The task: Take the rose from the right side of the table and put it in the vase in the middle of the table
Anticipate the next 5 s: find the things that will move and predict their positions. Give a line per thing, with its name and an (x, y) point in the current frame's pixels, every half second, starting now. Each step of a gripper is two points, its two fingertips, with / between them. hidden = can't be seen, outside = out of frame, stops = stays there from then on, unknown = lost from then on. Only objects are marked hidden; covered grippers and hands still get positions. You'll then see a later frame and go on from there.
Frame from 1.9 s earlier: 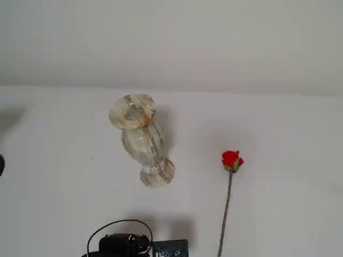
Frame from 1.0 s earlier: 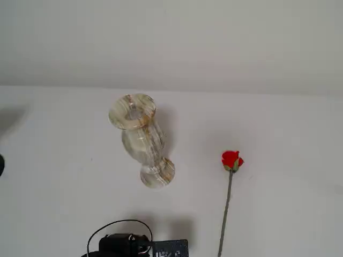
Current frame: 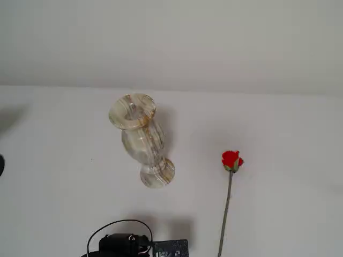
black robot gripper: (145, 240)/(144, 247) (145, 240)/(144, 247) (109, 232)/(116, 238) outside (142, 192)/(146, 203) (190, 174)/(176, 192) (246, 158)/(212, 182) (256, 156)/(219, 176) (251, 163)/(217, 182) (247, 165)/(217, 180) (226, 172)/(219, 177)

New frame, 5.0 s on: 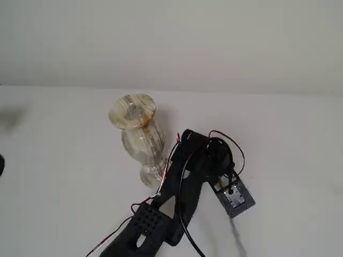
red rose with stem: (226, 199) (225, 180) (212, 119) (146, 60) (54, 38) (86, 51) (116, 66) (122, 79) (102, 89) (132, 96) (143, 100)
black robot gripper: (226, 172)/(219, 177) (223, 150)/(215, 155) (207, 85)/(207, 92) (134, 26)/(138, 35) (34, 10)/(37, 20) (75, 22)/(77, 31) (120, 25)/(110, 45) (107, 5)/(107, 63) (38, 0)/(57, 71) (102, 27)/(106, 89) (81, 18)/(90, 85)

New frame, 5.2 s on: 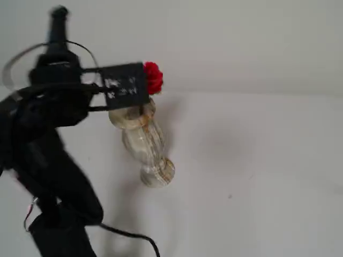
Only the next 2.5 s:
black robot gripper: (60, 11)/(75, 80) (75, 85)/(87, 134) (89, 159)/(98, 189) (104, 220)/(110, 233) (119, 226)/(122, 237) (134, 232)/(134, 241)

